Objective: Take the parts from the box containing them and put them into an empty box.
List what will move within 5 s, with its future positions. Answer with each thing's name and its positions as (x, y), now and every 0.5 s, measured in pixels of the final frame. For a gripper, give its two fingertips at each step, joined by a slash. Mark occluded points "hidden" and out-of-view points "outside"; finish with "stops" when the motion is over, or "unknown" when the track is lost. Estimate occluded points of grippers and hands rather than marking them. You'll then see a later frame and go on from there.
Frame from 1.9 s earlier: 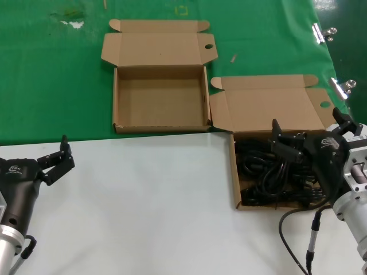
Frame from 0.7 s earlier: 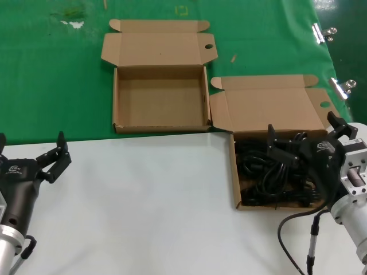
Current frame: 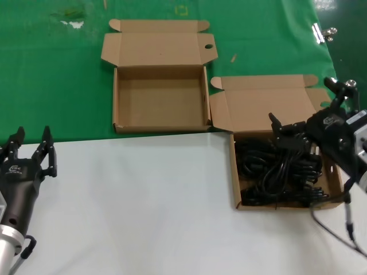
coiled black power cord: (282, 167) (282, 167) (282, 167) (282, 167) (282, 167) (282, 167) (282, 167) (282, 167) (284, 167) (284, 159) (281, 143)
robot's left gripper: (20, 129)/(46, 129) (28, 128)/(39, 128) (32, 127)/(36, 127) stops
robot's right gripper: (271, 115)/(324, 80) (269, 123)/(301, 65) (280, 163)/(279, 99) (306, 182)/(282, 130) (309, 169)/(279, 127) (304, 169)/(270, 131) (301, 174)/(272, 141) (297, 177)/(276, 152) (292, 177)/(283, 167) (291, 173)/(288, 169) (289, 143)/(287, 138)

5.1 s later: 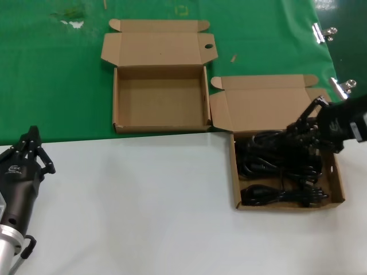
coiled black power cord: (280, 139) (243, 119) (204, 100) (177, 88) (166, 88) (162, 93) (158, 98) (155, 101) stops
robot's right gripper: (285, 140)/(283, 135) (247, 122)/(245, 117) (208, 102)/(206, 97) (180, 90)/(178, 85) (165, 91)/(164, 86) (159, 96)/(157, 92) (160, 102)/(158, 97) (158, 106)/(154, 96) (162, 109)/(154, 83) (170, 95)/(161, 51) (194, 66)/(193, 11)

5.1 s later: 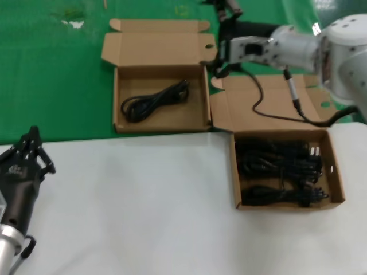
robot's left gripper: (32, 127)/(36, 127) (31, 127)/(36, 127) (25, 128)/(42, 128) (15, 130)/(50, 130) (2, 134)/(60, 134) outside/(63, 136) stops
robot's right gripper: (201, 62)/(203, 5) (224, 54)/outside (214, 68)/(230, 13) (208, 86)/(237, 37) (215, 99)/(255, 59) (234, 109)/(284, 82) (265, 118)/(322, 105) (272, 120)/(330, 109) stops

